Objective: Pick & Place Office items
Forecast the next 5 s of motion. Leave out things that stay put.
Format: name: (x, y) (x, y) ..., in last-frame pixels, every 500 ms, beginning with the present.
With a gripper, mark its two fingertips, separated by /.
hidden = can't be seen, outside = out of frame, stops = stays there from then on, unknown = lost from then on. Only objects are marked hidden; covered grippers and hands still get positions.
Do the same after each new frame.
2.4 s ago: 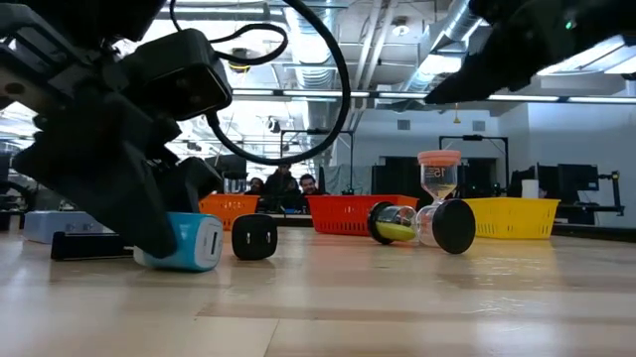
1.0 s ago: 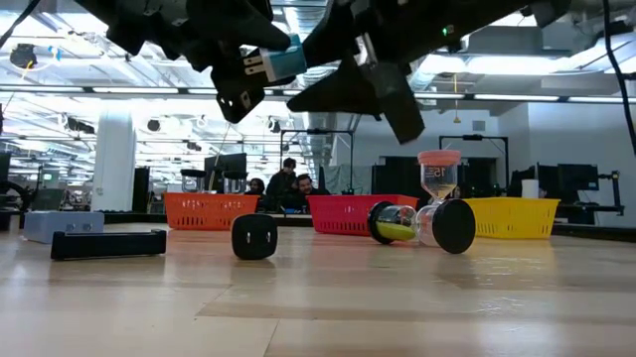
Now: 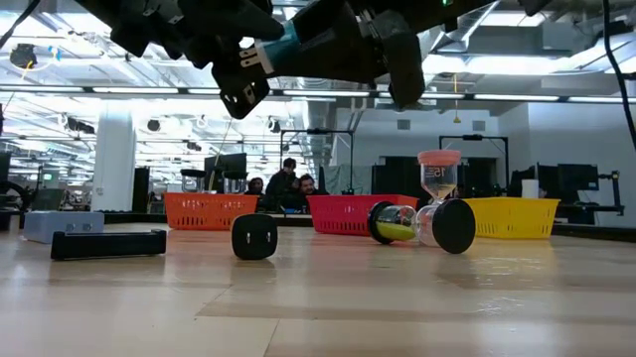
teal and white charger: (277, 50) (276, 45) (276, 42) (276, 38) (273, 33) (273, 29) (273, 29) (275, 32) (281, 46) hidden hidden
robot's left gripper: (288, 64)/(278, 33) (289, 61)/(278, 29) (290, 60)/(280, 28) (290, 59)/(280, 27) (290, 55)/(279, 23) (291, 53)/(280, 21) (291, 53)/(280, 20) (292, 53)/(281, 19) (298, 65)/(284, 16) (300, 65)/(284, 11) (300, 64)/(284, 9)
robot's right gripper: (275, 69)/(273, 46) (270, 63)/(269, 47) (270, 63)/(269, 48) (269, 58)/(269, 44) (264, 50)/(264, 36) (261, 41)/(260, 29) (260, 40)/(260, 29) (261, 41)/(261, 30) (261, 40)/(261, 30) (290, 84)/(286, 72) (381, 96)/(375, 86)

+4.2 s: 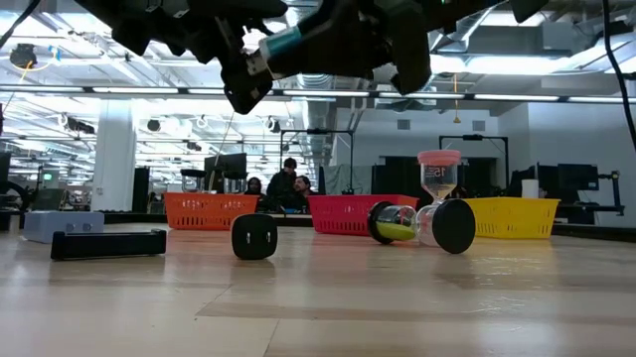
robot's left gripper: (299, 66)/(283, 13) (300, 64)/(284, 10) (300, 63)/(284, 9) (301, 60)/(285, 5) (301, 59)/(285, 6) (302, 53)/(288, 6) (302, 52)/(288, 6) (304, 51)/(289, 11) (344, 95)/(332, 76) (390, 140)/(378, 139) (396, 193)/(385, 205)
robot's right gripper: (270, 64)/(269, 54) (323, 98)/(316, 86) (420, 99)/(415, 90) (499, 125)/(499, 118) (510, 182)/(513, 178) (511, 214)/(517, 209) (513, 222)/(520, 214) (494, 169)/(500, 164) (476, 72)/(483, 83) (472, 53)/(481, 76) (484, 141)/(501, 157)

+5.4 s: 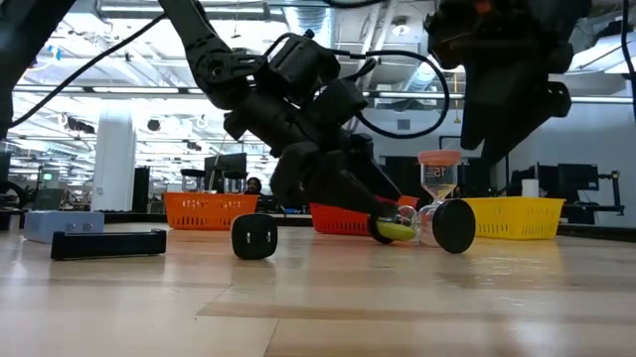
black hourglass with yellow sand: (420, 225) (420, 225) (419, 226) (417, 226) (406, 208) (377, 163) (280, 128) (214, 152) (189, 169) (173, 181) (174, 191)
robot's left gripper: (398, 197)/(382, 210) (390, 216)/(371, 230) (382, 230)/(357, 244) (387, 224)/(367, 236) (384, 222)/(367, 233) (347, 157)/(331, 162) (257, 109)/(246, 119) (201, 128)/(189, 138) (181, 146)/(161, 156) (177, 153)/(153, 161) (186, 169)/(159, 175)
robot's right gripper: (466, 150)/(485, 166) (461, 148)/(479, 165) (474, 145)/(490, 164) (466, 138)/(480, 159) (467, 138)/(480, 159) (498, 115)/(506, 135) (504, 84)/(507, 108) (507, 78)/(508, 103) (484, 78)/(486, 100) (448, 86)/(456, 104) (440, 78)/(446, 97)

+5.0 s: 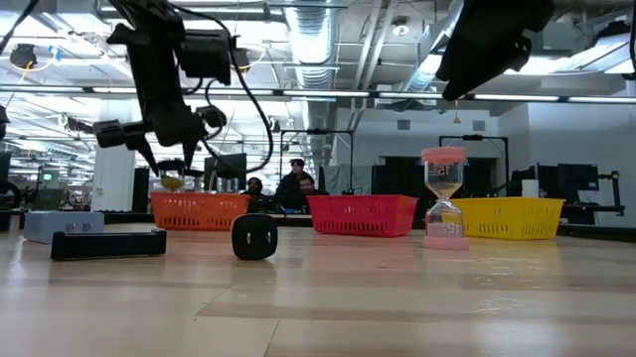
black stapler: (108, 245) (108, 245) (108, 245) (108, 245) (108, 245) (108, 245) (108, 245) (108, 245) (108, 243) (107, 238) (144, 243)
robot's left gripper: (186, 169)/(159, 175) (194, 166)/(162, 175) (205, 152)/(173, 162) (234, 79)/(223, 98) (235, 36)/(232, 29) (242, 35)/(231, 15) (216, 20)/outside (187, 145)/(178, 118) (135, 214)/(132, 210) (119, 232)/(117, 231) (115, 243)/(108, 243)
robot's right gripper: (440, 78)/(446, 97) (443, 77)/(448, 97) (442, 78)/(447, 97) (441, 78)/(446, 97) (422, 69)/(428, 90) (400, 86)/(410, 102) (397, 88)/(407, 103) (397, 89)/(406, 103) (409, 111)/(416, 121) (398, 102)/(406, 114) (398, 102)/(407, 114)

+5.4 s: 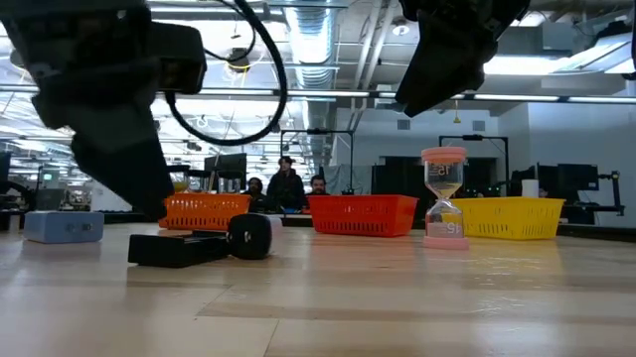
black stapler: (181, 249) (181, 249) (181, 249) (183, 245) (167, 242) (226, 192) (305, 130) (331, 163) (339, 185) hidden hidden
robot's left gripper: (163, 214)/(166, 195) (203, 210)/(216, 182) (193, 257)/(210, 242) (194, 242)/(193, 241) (182, 253)/(177, 261) (234, 178)/(236, 176) (315, 134)/(322, 129) (342, 163)/(350, 162) (340, 178)/(350, 177) (337, 183)/(347, 183) (341, 105)/(350, 97)
robot's right gripper: (398, 102)/(407, 114) (399, 102)/(407, 114) (404, 103)/(411, 115) (404, 103)/(410, 114) (406, 101)/(412, 113) (407, 101)/(412, 113) (405, 100)/(411, 112) (405, 100)/(411, 112) (404, 99)/(411, 112) (404, 98)/(411, 112) (407, 88)/(412, 104)

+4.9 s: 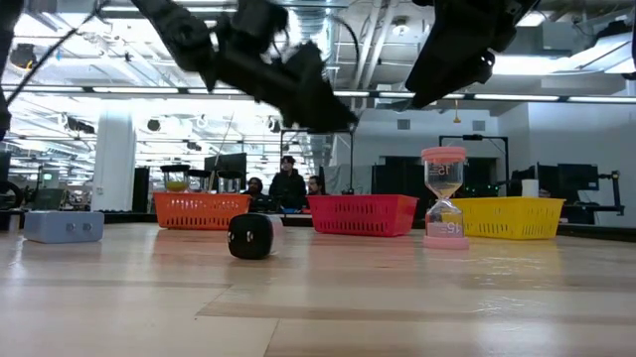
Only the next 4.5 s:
black and white charger: (255, 236) (255, 236) (255, 236) (255, 236) (255, 236) (255, 236) (255, 236) (260, 229) (288, 198) (343, 109)
robot's left gripper: (347, 129)/(356, 123) (295, 51)/(296, 38) (264, 20)/(259, 1) (263, 23)/(257, 5) (263, 26)/(258, 9) (258, 33)/(253, 17) (251, 42)/(245, 27) stops
robot's right gripper: (408, 90)/(414, 106) (393, 73)/(400, 93) (383, 83)/(383, 100) outside (299, 1)/(274, 16) (266, 135)/(222, 135) (288, 248)/(236, 240) (274, 242)/(241, 237) (304, 216)/(279, 216) (371, 112)/(356, 117)

